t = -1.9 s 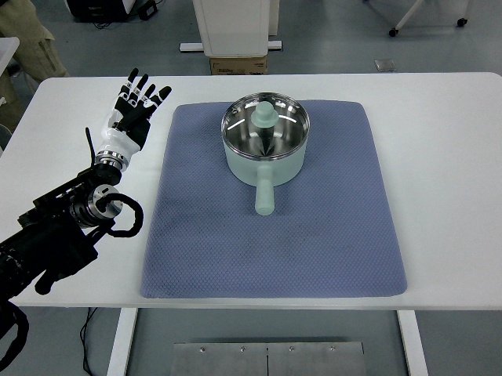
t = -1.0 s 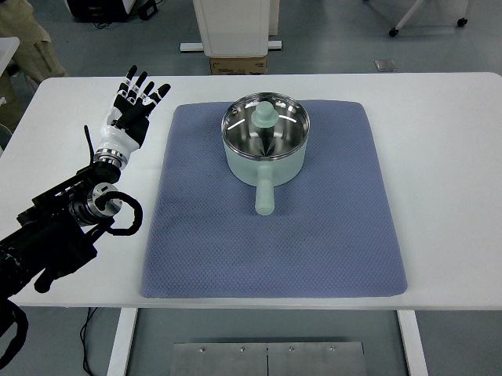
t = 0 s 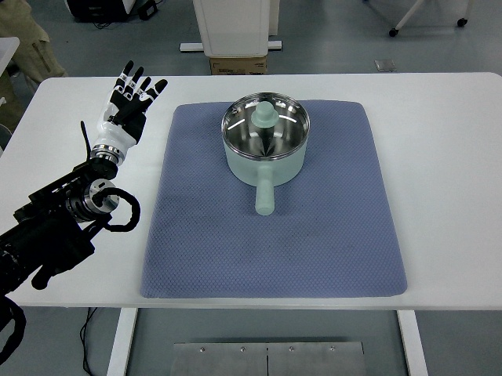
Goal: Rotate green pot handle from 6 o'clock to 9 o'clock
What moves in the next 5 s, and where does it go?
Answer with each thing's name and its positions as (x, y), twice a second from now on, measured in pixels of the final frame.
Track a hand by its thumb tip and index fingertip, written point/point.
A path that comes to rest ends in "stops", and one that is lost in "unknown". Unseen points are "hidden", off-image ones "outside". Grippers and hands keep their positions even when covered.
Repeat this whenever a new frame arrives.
black and white robot hand: (151, 100)/(166, 81) (138, 76)/(156, 60) (166, 48)/(159, 21) (200, 55)/(198, 8) (239, 86)/(260, 12) (277, 116)/(322, 16) (274, 184)/(348, 113) (261, 219)/(343, 176) (246, 222)/(330, 187) (238, 225)/(322, 196) (220, 234)/(304, 217)

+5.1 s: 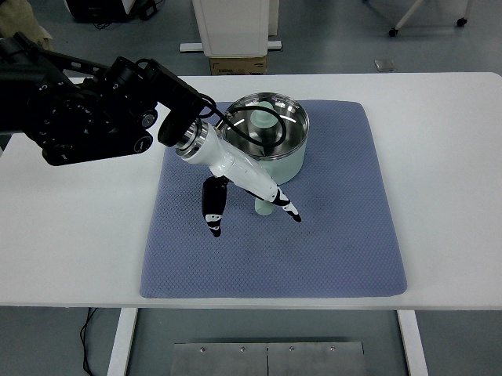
green pot with lid: (265, 145) (264, 145) (257, 144) (251, 141) (244, 138) (240, 136) stops
black and white robot hand: (217, 236)/(300, 221) (212, 237)/(292, 229) (180, 223)/(257, 226) (153, 208)/(228, 213) (126, 192)/(199, 200) (111, 179)/(182, 187) (105, 167)/(174, 174) (104, 157)/(173, 163) (115, 160)/(187, 167) (157, 180)/(232, 186) (195, 160)/(256, 147)

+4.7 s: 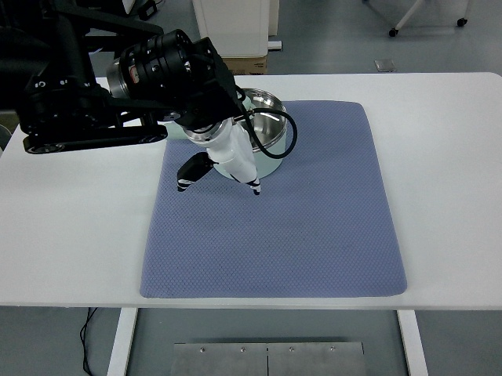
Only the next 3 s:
black and white robot hand: (180, 190)/(257, 194) (206, 139)/(255, 114) (233, 87)/(253, 33) (226, 48)/(216, 1) (184, 31)/(171, 6) (151, 46)/(154, 29) (130, 76)/(148, 61)

